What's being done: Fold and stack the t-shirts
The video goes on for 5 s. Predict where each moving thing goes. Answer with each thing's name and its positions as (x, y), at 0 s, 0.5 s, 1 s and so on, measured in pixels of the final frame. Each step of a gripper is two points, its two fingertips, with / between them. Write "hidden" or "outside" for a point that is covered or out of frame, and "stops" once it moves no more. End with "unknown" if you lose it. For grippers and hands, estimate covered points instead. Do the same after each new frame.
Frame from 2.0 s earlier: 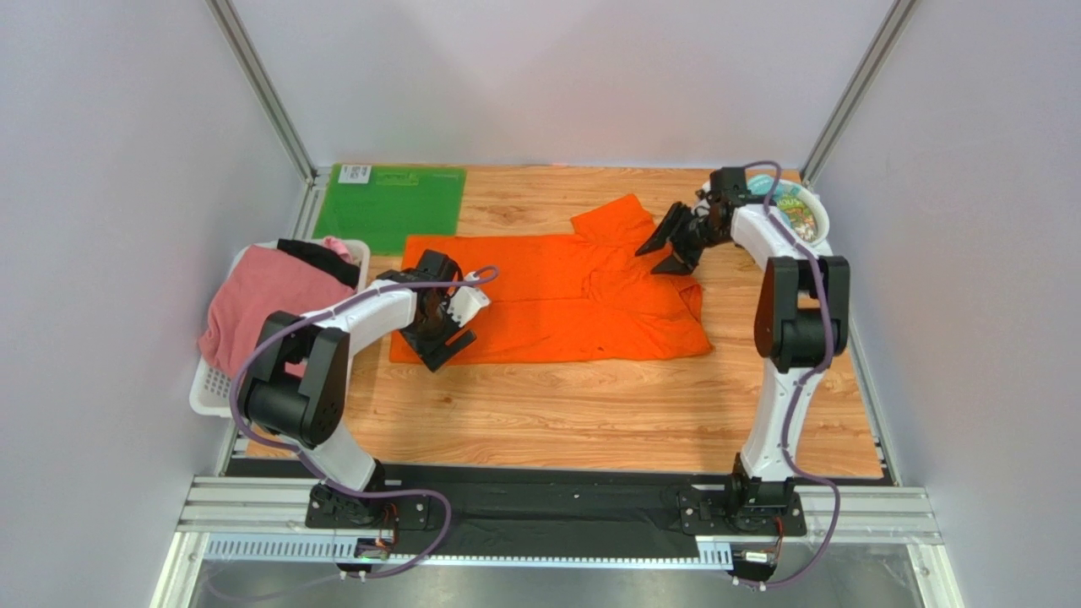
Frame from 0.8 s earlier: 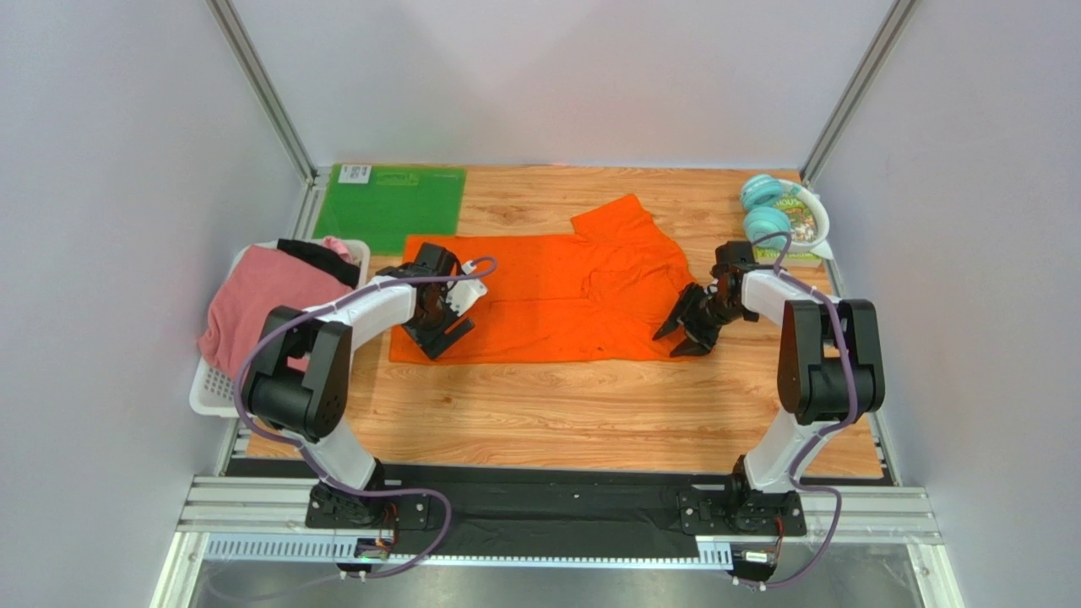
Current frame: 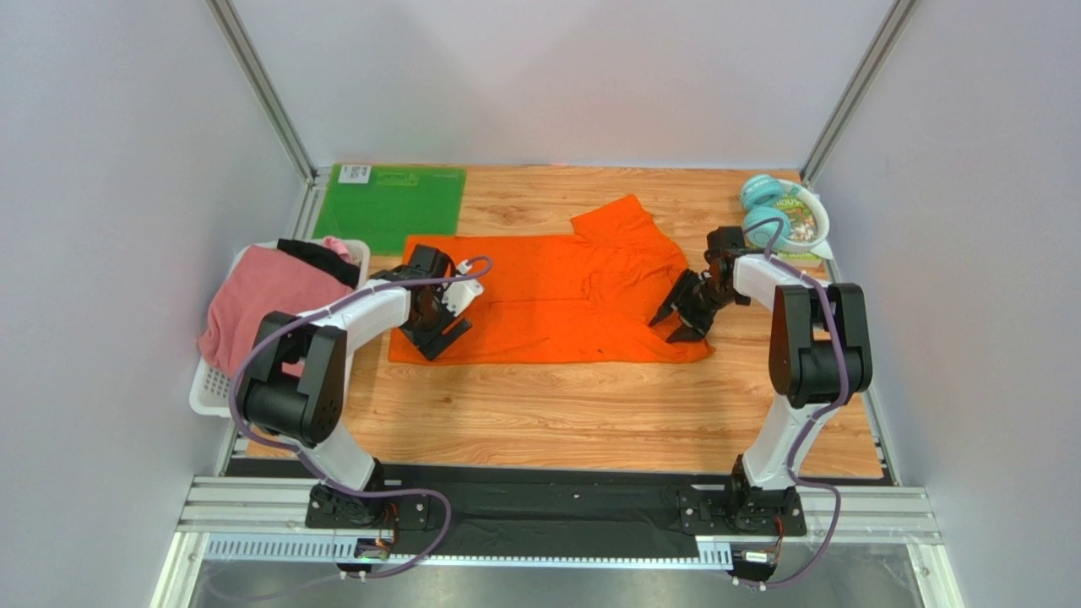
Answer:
orange t-shirt: (559, 296) (577, 302) (579, 302) (579, 302) (579, 302) (583, 306) stops
robot's left gripper: (409, 330)/(432, 355) (393, 338)/(417, 363) (392, 317)/(418, 342) (443, 312)/(467, 335) (434, 349)/(458, 368) (418, 347)/(443, 365) (414, 334)/(441, 353) (402, 253)/(434, 263) (404, 253)/(436, 259) (417, 256)/(447, 263) (421, 245)/(451, 252)
robot's right gripper: (653, 325)/(670, 340) (683, 323)/(700, 339) (671, 318)/(691, 335) (650, 293)/(670, 309) (647, 316)/(667, 331) (658, 330)/(679, 344) (665, 275)/(687, 291) (664, 234)/(683, 245) (664, 201)/(693, 215) (666, 213)/(689, 225) (676, 207)/(696, 220)

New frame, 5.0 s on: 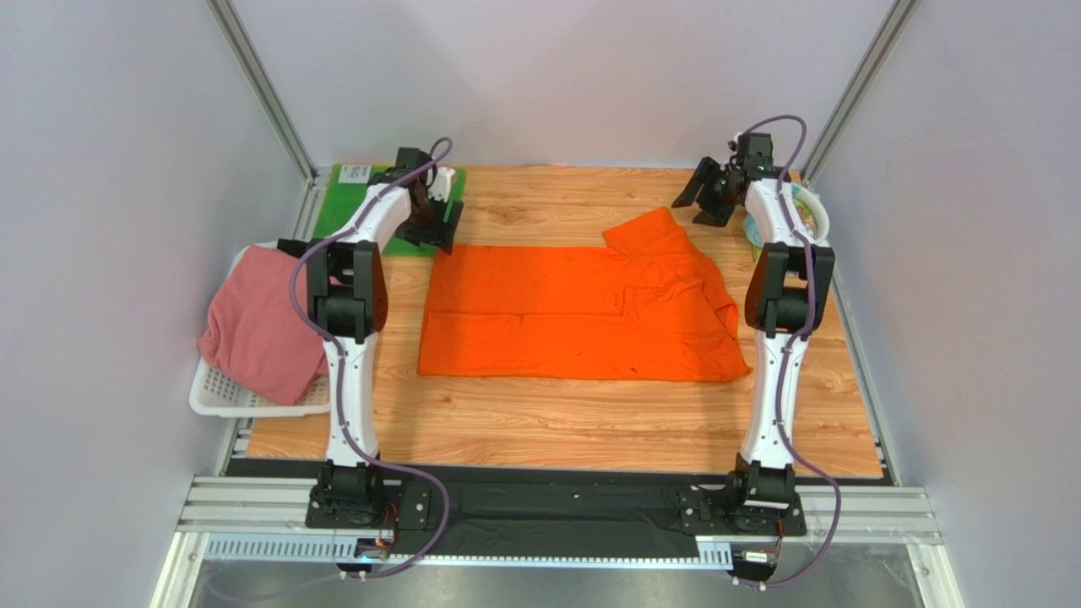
robot's left gripper: (421, 245)/(451, 252) (425, 246)/(454, 253) (436, 249)/(464, 257) (439, 250)/(461, 256) (450, 253)/(450, 253) (449, 256)/(449, 256) (440, 234)/(440, 234) (432, 251)/(432, 251) (429, 262)/(429, 262) (430, 296)/(430, 296) (422, 337)/(431, 341)
robot's right gripper: (676, 207)/(696, 220) (665, 212)/(680, 225) (664, 215)/(673, 223) (666, 216)/(671, 221) (665, 220)/(668, 222) (668, 219)/(668, 219) (683, 170)/(683, 170) (684, 201)/(684, 201) (698, 225)/(698, 225) (702, 274)/(702, 274) (700, 332)/(700, 332)

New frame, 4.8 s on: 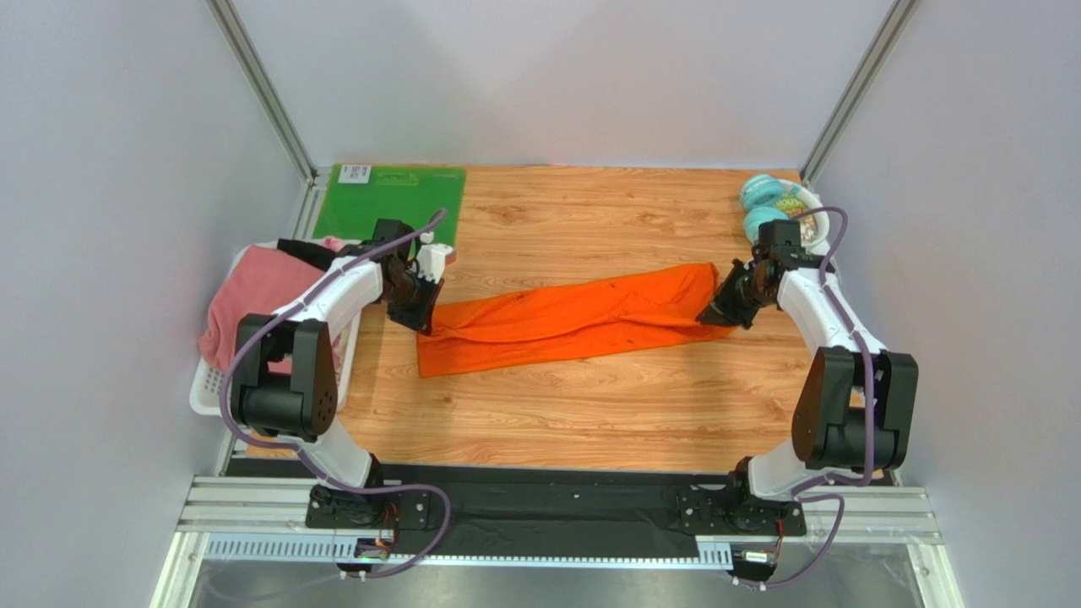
orange t-shirt: (576, 321) (576, 321) (576, 321) (575, 322) (552, 326) (550, 326) (583, 331) stops
robot's left gripper: (428, 333)/(428, 333) (408, 320)/(430, 330) (436, 301)/(453, 310) (432, 343)/(446, 350) (397, 342)/(413, 348) (399, 318)/(415, 324) (410, 323)/(426, 330) (416, 317)/(432, 322) (421, 299)/(436, 302) (431, 310)/(431, 310) (428, 299)/(428, 299)
robot's right gripper: (701, 320)/(701, 320) (699, 328)/(702, 331) (682, 292)/(686, 297) (659, 295)/(662, 298) (666, 285)/(670, 287) (670, 298)/(672, 299) (724, 308)/(727, 311) (697, 306)/(703, 311) (688, 307)/(694, 311) stops

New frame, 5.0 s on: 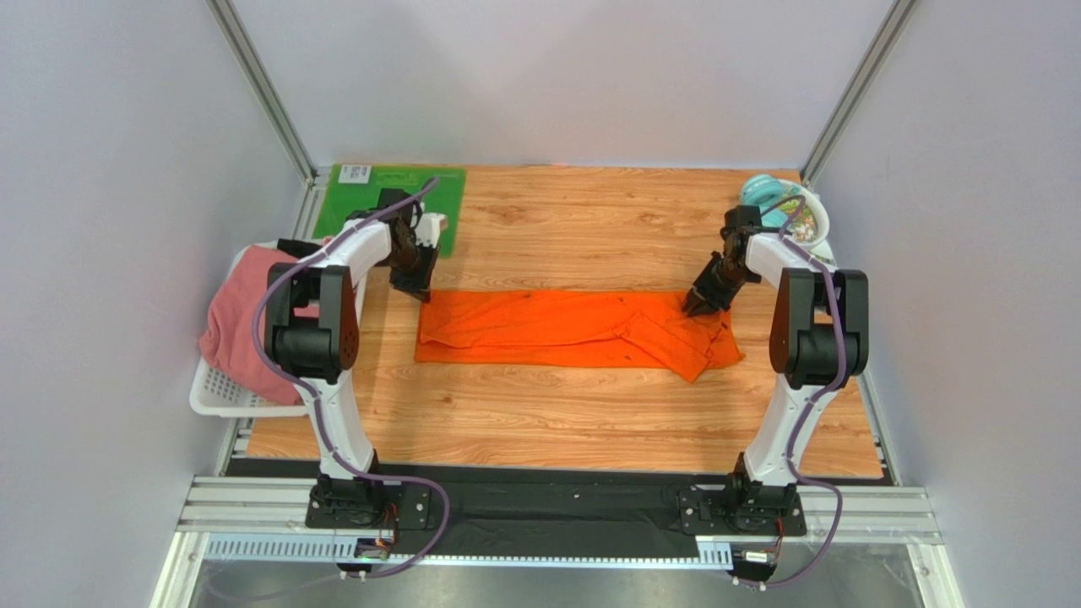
robot's left gripper: (428, 300)/(428, 300) (420, 296)/(420, 296) (392, 281)/(422, 290) (427, 325)/(457, 338) (426, 328)/(454, 341) (417, 294)/(448, 309) (442, 330)/(469, 340) (430, 345)/(458, 352) (439, 331)/(462, 334) (443, 339)/(465, 338) (433, 354)/(455, 349)

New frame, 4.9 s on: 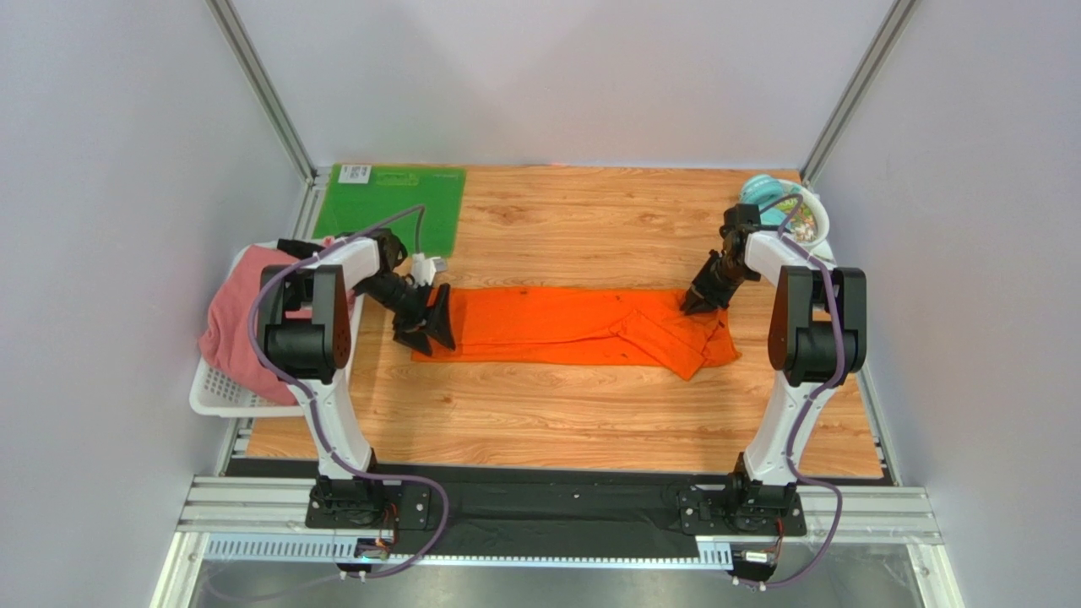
robot's left gripper: (433, 354)/(455, 349) (426, 305)/(449, 305) (451, 316)/(474, 322) (441, 325)/(465, 332) (440, 326)/(463, 333) (438, 328)/(461, 335) stops
robot's right gripper: (685, 310)/(688, 313) (688, 297)/(693, 300) (644, 336)/(650, 339) (630, 327)/(636, 330) (632, 306)/(639, 309) (635, 309)/(641, 311) (637, 308)/(644, 310) (634, 307)/(638, 309) (635, 315)/(635, 315) (629, 317)/(631, 318) (623, 313)/(632, 316)

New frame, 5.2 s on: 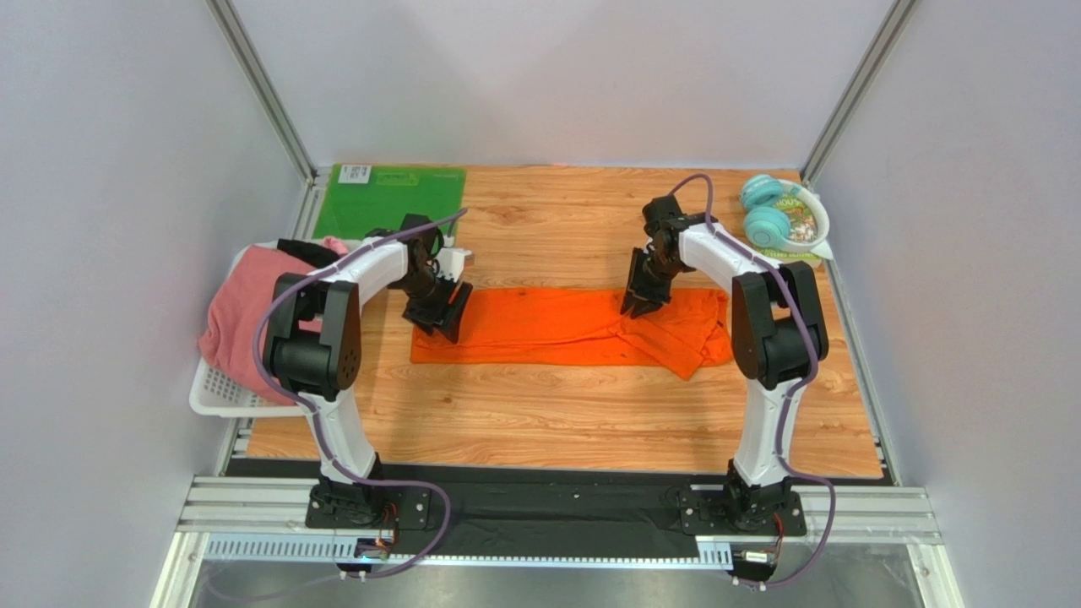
robot's right gripper: (624, 312)/(633, 315) (628, 316)/(636, 319) (632, 319)/(632, 319) (631, 323)/(631, 323) (616, 383)/(628, 387) (632, 320)/(643, 325) (635, 347)/(644, 351) (619, 382)/(628, 385) (645, 342)/(654, 345) (679, 321)/(686, 326) (676, 302)/(687, 313)

